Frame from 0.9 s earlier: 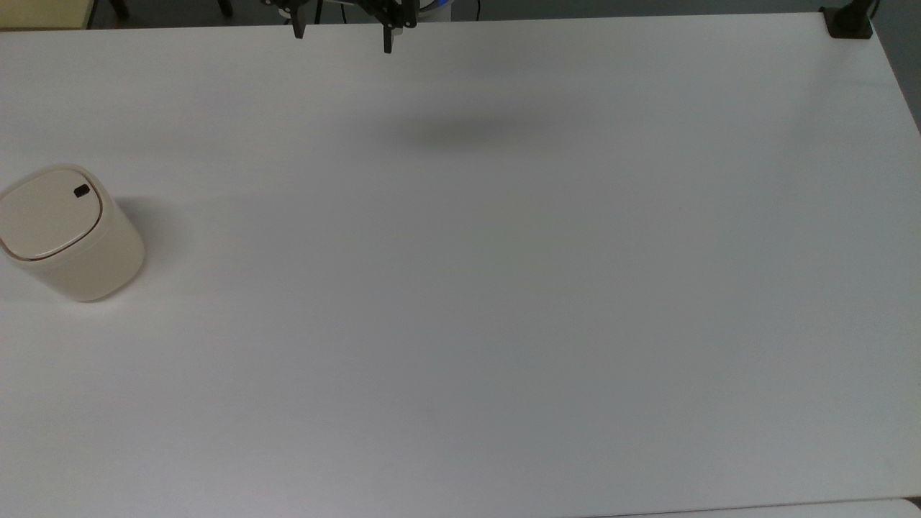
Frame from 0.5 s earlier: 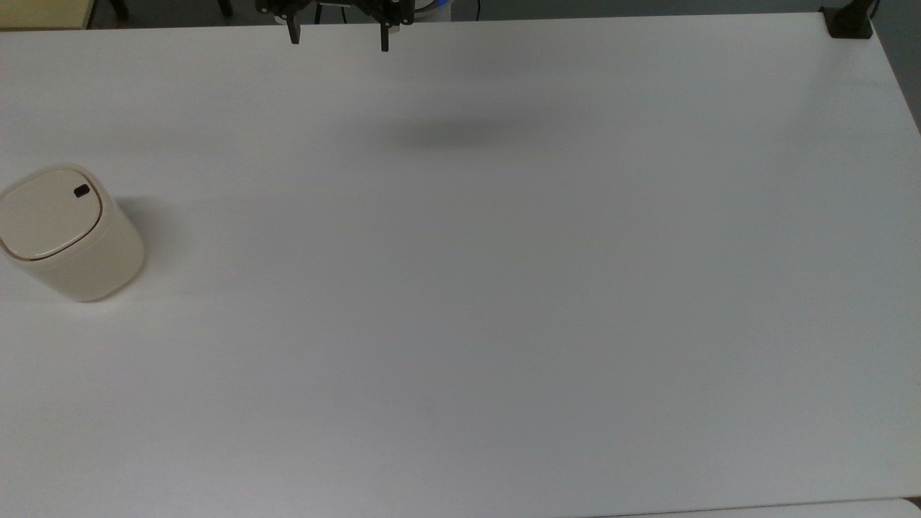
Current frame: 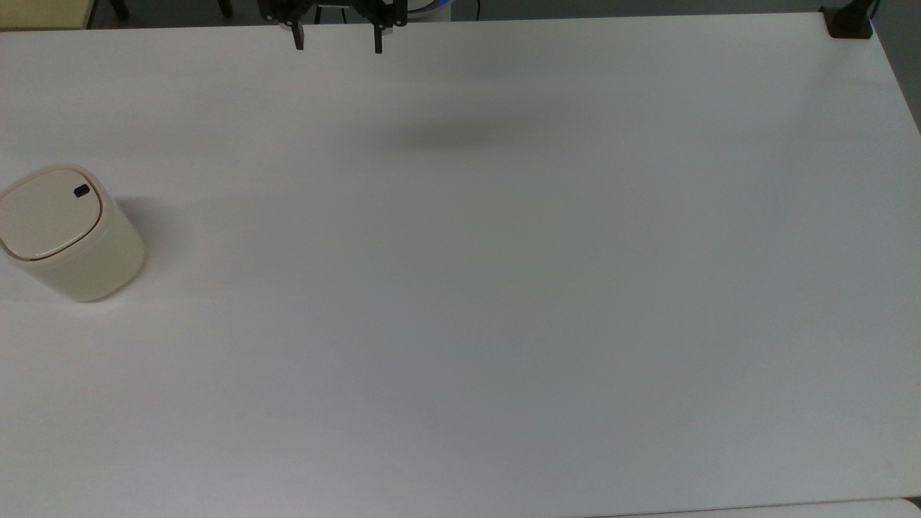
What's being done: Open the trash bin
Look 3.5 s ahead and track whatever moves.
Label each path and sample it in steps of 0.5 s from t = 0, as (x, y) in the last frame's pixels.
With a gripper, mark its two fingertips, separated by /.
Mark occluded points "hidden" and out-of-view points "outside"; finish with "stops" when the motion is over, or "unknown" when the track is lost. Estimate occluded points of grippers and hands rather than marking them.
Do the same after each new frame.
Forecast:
cream trash bin lid: (49, 214) (49, 214) (49, 214) (49, 214) (46, 214) (28, 213) hidden hidden
gripper: (304, 45)/(376, 49) (320, 58)/(324, 59) (219, 113)/(222, 114) (114, 177)/(117, 178) (77, 199)/(80, 201) (72, 200)/(75, 201) (181, 150)/(187, 152) (302, 107)/(314, 109)

